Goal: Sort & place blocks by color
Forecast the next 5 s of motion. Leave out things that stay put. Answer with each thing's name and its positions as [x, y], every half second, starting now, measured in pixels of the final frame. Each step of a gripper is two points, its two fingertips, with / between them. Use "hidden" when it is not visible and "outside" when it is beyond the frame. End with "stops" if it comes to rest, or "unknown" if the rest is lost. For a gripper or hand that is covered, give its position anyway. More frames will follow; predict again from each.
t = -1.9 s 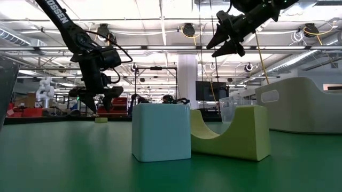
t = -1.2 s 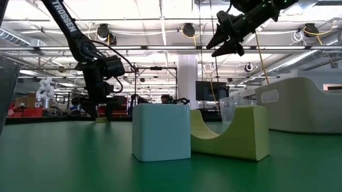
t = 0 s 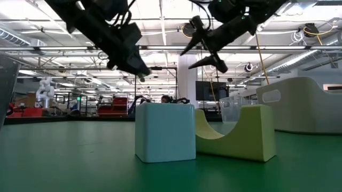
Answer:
small green block: [142, 78] [152, 59] [157, 61] [162, 63] [182, 64] [220, 68] [241, 76] hidden hidden hidden hidden
robot's left gripper: [145, 75]/[149, 73] [152, 61]/[156, 59] [154, 56]/[158, 53] [155, 54]/[159, 51] [152, 54]/[159, 51] [147, 63]/[156, 60] [147, 67]/[156, 61] [149, 82]/[158, 78] [153, 100]/[160, 98] [161, 105]/[167, 104] [162, 120]/[169, 121]
robot's right gripper: [183, 56]/[190, 68] [158, 48]/[165, 63] [154, 48]/[160, 62] [156, 52]/[157, 55] [179, 65]/[181, 67] [228, 67]/[229, 68] [244, 81]/[247, 82] [246, 100]/[252, 102] [236, 95]/[247, 100] stops

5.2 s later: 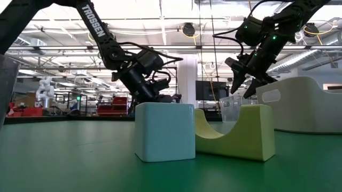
teal rectangular block: hidden hidden [174, 95] [177, 67] [170, 57] [163, 48] [158, 41] hidden hidden hidden hidden
robot's left gripper: [162, 120]/[168, 122] [162, 120]/[166, 121] [167, 97]/[171, 96] [174, 67]/[178, 65] [178, 53]/[182, 48] [180, 31]/[184, 23] [140, 49]/[144, 41] outside outside outside outside
robot's right gripper: [234, 94]/[245, 99] [234, 94]/[245, 99] [230, 92]/[242, 97] [220, 83]/[230, 91] [204, 61]/[210, 71] [201, 55]/[207, 67] [198, 38]/[202, 54] outside/[202, 23] outside outside/[222, 5] outside/[198, 7]

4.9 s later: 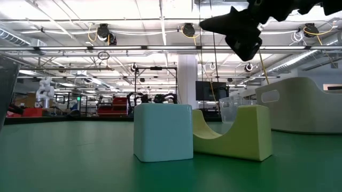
green arch block: [230, 134] [230, 134] [230, 134] [230, 134] [226, 135] [213, 132] [200, 97] [198, 44] [205, 31] [213, 33] [232, 74]
robot's left gripper: outside outside outside outside outside outside outside outside outside [160, 9]/outside [158, 31]/[166, 22]
robot's right gripper: outside/[206, 9] [193, 10]/[193, 42] [221, 6]/[222, 45] outside/[233, 53] [246, 82]/[227, 117] [215, 105]/[210, 118] [210, 103]/[208, 110] [193, 29]/[193, 37] [211, 9]/[211, 13] [212, 22]/[214, 23] [235, 78]/[238, 77]

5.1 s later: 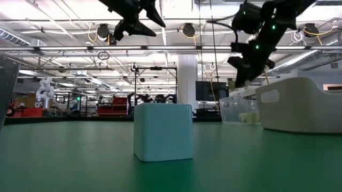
green arch block: [236, 84] [245, 101] [245, 107] [249, 114] stops
robot's left gripper: [157, 34]/[165, 26] [153, 40]/[161, 34] [154, 41]/[162, 33] [154, 41]/[162, 34] [152, 45]/[160, 39] [154, 46]/[161, 40] [148, 54]/[156, 50] [127, 74]/[133, 74] [123, 77]/[129, 77] [123, 77]/[129, 76] [125, 76]/[132, 75]
robot's right gripper: [238, 85]/[242, 85] [244, 100]/[250, 101] [240, 98]/[251, 100] [208, 54]/[215, 65] [191, 57]/[199, 67] [185, 90]/[196, 94] [184, 111]/[196, 116] [182, 109]/[194, 114] [180, 109]/[193, 113] [182, 124]/[194, 125] [186, 131]/[191, 130]

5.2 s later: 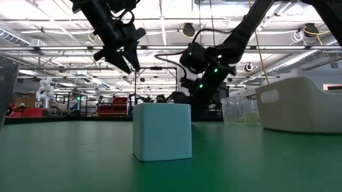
robot's left gripper: [131, 73]/[139, 70] [146, 63]/[154, 56] [159, 49]/[166, 40] [156, 53]/[163, 44] [155, 52]/[162, 39] [148, 31]/[152, 11] [149, 30]/[143, 6] [152, 70]/[131, 53] [155, 83]/[125, 81] [166, 60]/[131, 53] [184, 40]/[162, 23]
robot's right gripper: [184, 125]/[189, 125] [189, 80]/[193, 80] [200, 47]/[203, 49] [285, 40]/[287, 47] outside outside outside/[276, 22] outside/[246, 3] stops

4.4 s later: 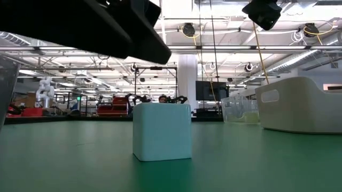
light blue cube: [162, 132] [162, 132] [162, 132] [193, 133] [239, 134] hidden hidden hidden hidden hidden hidden
robot's left gripper: [163, 59]/[126, 52] [183, 39]/[159, 23] [184, 86]/[153, 65] [182, 138]/[153, 155] [184, 134]/[184, 134] [212, 92]/[213, 87] [207, 89]/[211, 70] [202, 85]/[207, 69] [186, 74]/[191, 66] [158, 86]/[161, 80] [137, 9]/outside
robot's right gripper: outside/[246, 2] outside/[245, 2] outside/[246, 2] outside/[245, 2] outside/[245, 2] outside/[245, 2] outside/[245, 2] outside outside outside outside

